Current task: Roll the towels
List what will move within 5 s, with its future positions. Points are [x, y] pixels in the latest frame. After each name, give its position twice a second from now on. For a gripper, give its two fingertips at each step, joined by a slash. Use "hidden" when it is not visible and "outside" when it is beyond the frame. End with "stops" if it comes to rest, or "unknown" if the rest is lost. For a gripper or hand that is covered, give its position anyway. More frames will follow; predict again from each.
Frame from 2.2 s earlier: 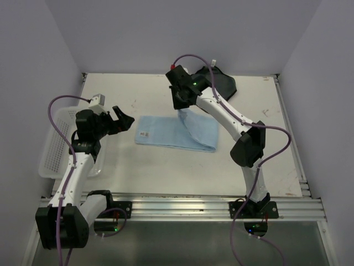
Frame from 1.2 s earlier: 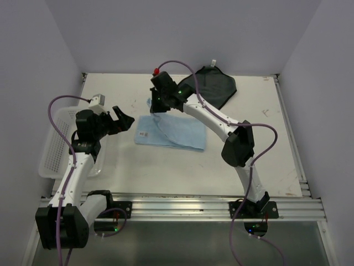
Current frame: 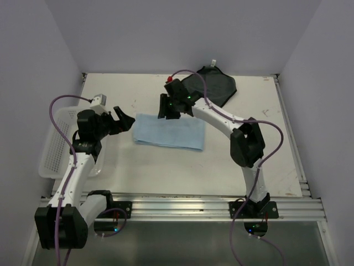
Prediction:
robot's left gripper: [120, 122]/[134, 119] [117, 122]/[133, 119] [118, 123]/[134, 119] [138, 111]/[154, 111] [160, 103]/[176, 105] [178, 104]/[194, 107] [192, 111]/[207, 115] [199, 119]/[212, 122] [208, 122]/[213, 123] [206, 126]/[212, 128] [206, 126]/[212, 127]
robot's right gripper: [159, 117]/[166, 118] [194, 124]/[201, 125] [206, 143]/[212, 145] [201, 144]/[206, 147] [201, 144]/[207, 146] [201, 146]/[202, 147] [200, 146]/[200, 146] [203, 150]/[203, 150] stops

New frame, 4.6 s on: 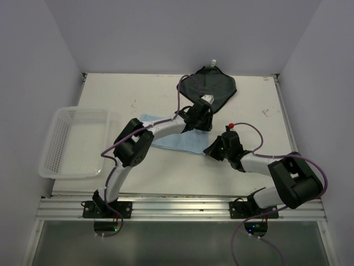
light blue towel: [174, 135] [174, 135] [174, 135] [174, 135] [177, 135] [181, 138] stops
robot's left gripper: [206, 126]/[212, 128] [206, 126]/[212, 127] [205, 122]/[213, 123] [204, 126]/[212, 127] [207, 126]/[211, 127] [210, 127]/[212, 127] [213, 125]/[216, 125] [210, 118]/[212, 118] [207, 121]/[209, 121] [208, 120]/[210, 121] [211, 120]/[218, 121]
robot's right gripper: [205, 151]/[205, 151] [204, 151]/[204, 151] [204, 150]/[204, 150] [204, 150]/[204, 150] [207, 151]/[207, 151] [214, 153]/[214, 153] [221, 149]/[221, 149] [220, 152]/[220, 152] [218, 152]/[218, 152] [213, 152]/[213, 152] [211, 152]/[211, 152]

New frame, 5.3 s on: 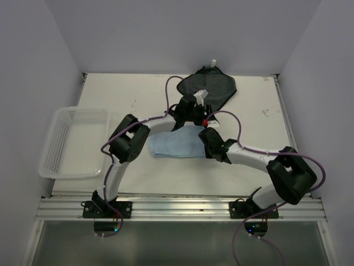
robot's left gripper: [211, 123]/[219, 123] [212, 124]/[220, 124] [216, 126]/[225, 127] [213, 125]/[223, 126] [214, 127]/[223, 129] [216, 128]/[220, 129] [216, 128]/[217, 128] [215, 127]/[215, 127] [215, 124]/[215, 124] stops

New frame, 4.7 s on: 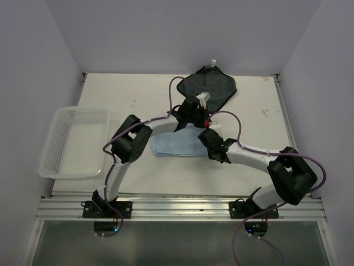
robot's left gripper: [213, 125]/[213, 125] [212, 125]/[212, 125] [211, 127]/[211, 127] [209, 124]/[210, 124] [209, 124]/[210, 124] [209, 124]/[209, 124] [209, 124]/[209, 124] [208, 124]/[209, 124] [205, 124]/[211, 125] [202, 117]/[211, 118] [210, 118]/[218, 117]
robot's right gripper: [216, 152]/[216, 152] [215, 151]/[215, 151] [212, 151]/[214, 151] [218, 146]/[223, 147] [216, 139]/[222, 141] [214, 142]/[220, 145] [212, 143]/[216, 144] [214, 144]/[214, 144] [215, 145]/[215, 145] [218, 146]/[218, 146] [218, 146]/[218, 146]

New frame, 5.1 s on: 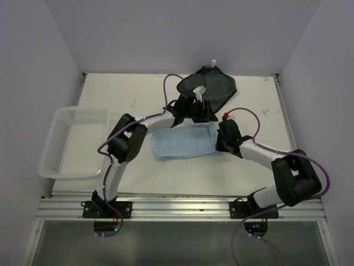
robot's left gripper: [210, 121]/[218, 120] [210, 127]/[218, 126] [209, 126]/[217, 126] [203, 116]/[214, 116] [214, 120]/[222, 119] [213, 129]/[220, 128] [215, 125]/[223, 125] [216, 126]/[222, 127] [217, 127]/[217, 127] [215, 127]/[215, 127] [214, 126]/[214, 126]

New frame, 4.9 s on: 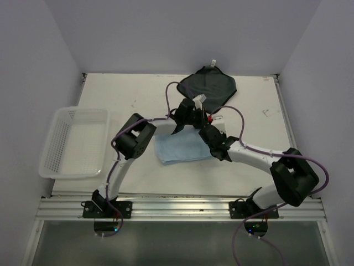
robot's left gripper: [214, 126]/[214, 126] [212, 125]/[212, 125] [208, 126]/[208, 126] [204, 126]/[204, 126] [200, 126]/[200, 126] [198, 120]/[199, 120] [199, 114]/[201, 114] [207, 129]/[208, 130] [206, 134]/[207, 134] stops
robot's right gripper: [220, 145]/[220, 145] [213, 146]/[214, 146] [211, 147]/[211, 147] [208, 147]/[208, 146] [206, 147]/[207, 147] [206, 147]/[207, 147] [206, 147]/[207, 147] [207, 147]/[207, 147] [210, 149]/[210, 148] [212, 151]/[213, 149] [210, 153]/[213, 150]

